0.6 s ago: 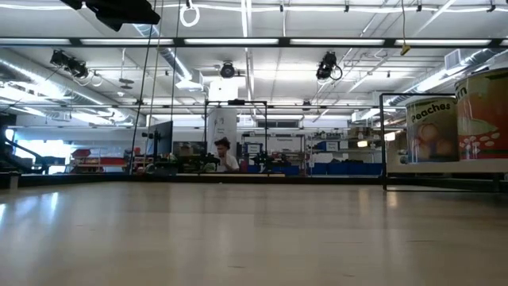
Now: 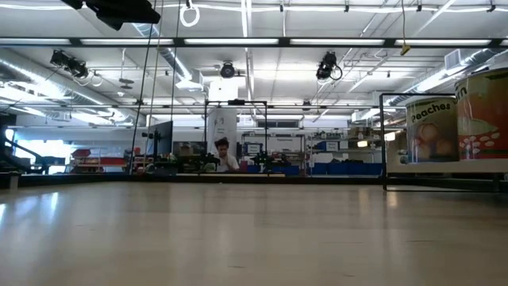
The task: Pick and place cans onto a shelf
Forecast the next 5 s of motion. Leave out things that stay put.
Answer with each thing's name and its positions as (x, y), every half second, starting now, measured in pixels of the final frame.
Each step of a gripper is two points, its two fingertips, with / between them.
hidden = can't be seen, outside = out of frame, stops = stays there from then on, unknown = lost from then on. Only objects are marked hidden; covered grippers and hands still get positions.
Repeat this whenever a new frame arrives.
robot's left gripper: (158, 20)/(150, 10) (161, 15)/(154, 6) (165, 6)/outside (165, 5)/outside (165, 5)/outside (165, 5)/outside (165, 6)/outside (174, 34)/(167, 28) (201, 50)/(197, 43) (172, 64)/(171, 57) (149, 56)/(147, 47)
robot's right gripper: outside outside outside outside outside outside outside outside (413, 4)/(413, 4) outside outside

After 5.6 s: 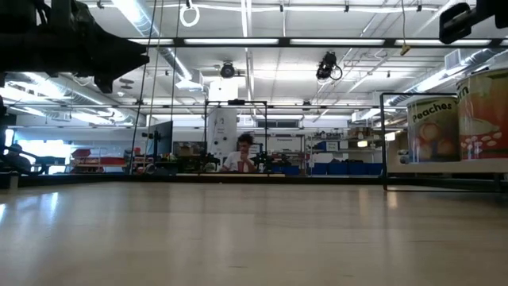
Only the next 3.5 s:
robot's left gripper: (148, 58)/(146, 49) (149, 61)/(146, 52) (149, 64)/(146, 55) (149, 64)/(146, 55) (149, 68)/(146, 60) stops
robot's right gripper: outside (435, 7)/(435, 7) (411, 41)/(410, 42) (403, 57)/(402, 57) stops

